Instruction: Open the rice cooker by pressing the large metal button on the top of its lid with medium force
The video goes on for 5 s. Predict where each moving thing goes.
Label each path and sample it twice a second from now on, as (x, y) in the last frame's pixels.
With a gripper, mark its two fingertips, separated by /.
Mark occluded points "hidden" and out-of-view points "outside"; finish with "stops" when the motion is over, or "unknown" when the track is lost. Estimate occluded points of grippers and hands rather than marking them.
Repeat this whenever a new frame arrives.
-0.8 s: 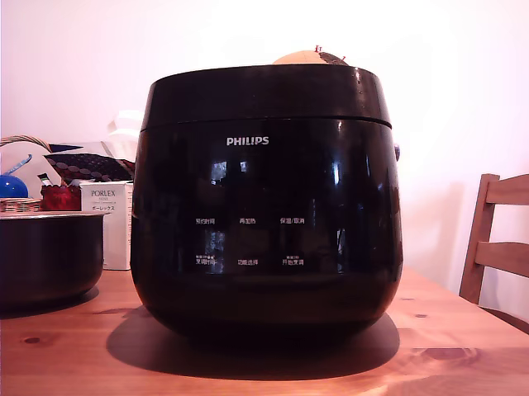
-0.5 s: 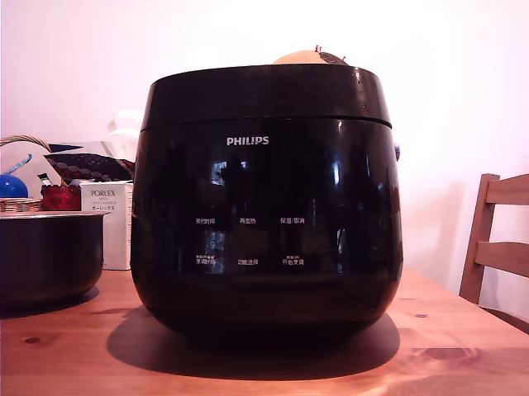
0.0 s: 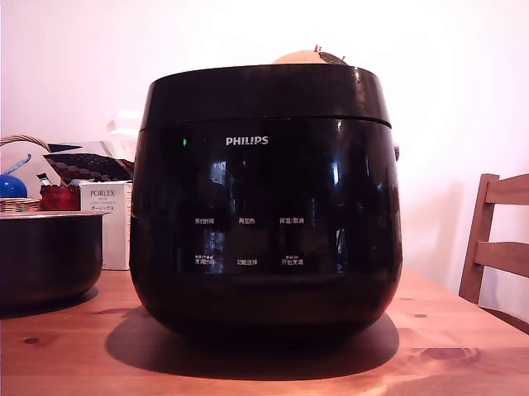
black rice cooker lid: (265, 94) (265, 94) (265, 94) (265, 94) (265, 94) (265, 94) (265, 94) (265, 94) (265, 94) (266, 85) (266, 74)
black robot gripper: outside outside outside outside (233, 49)/(237, 39) (257, 61)/(261, 55) (259, 69)/(263, 65) (265, 72)/(269, 68) (265, 73)/(269, 70) outside outside

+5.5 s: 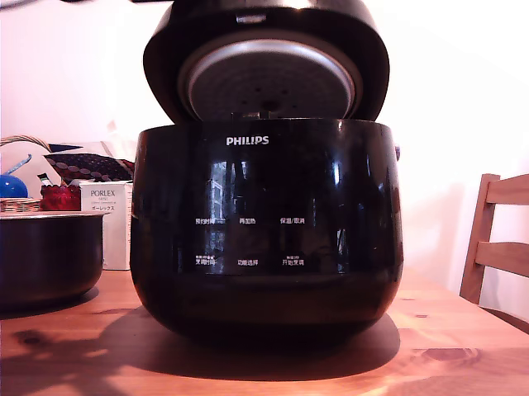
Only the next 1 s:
black rice cooker lid: (267, 63) (273, 60) (278, 57)

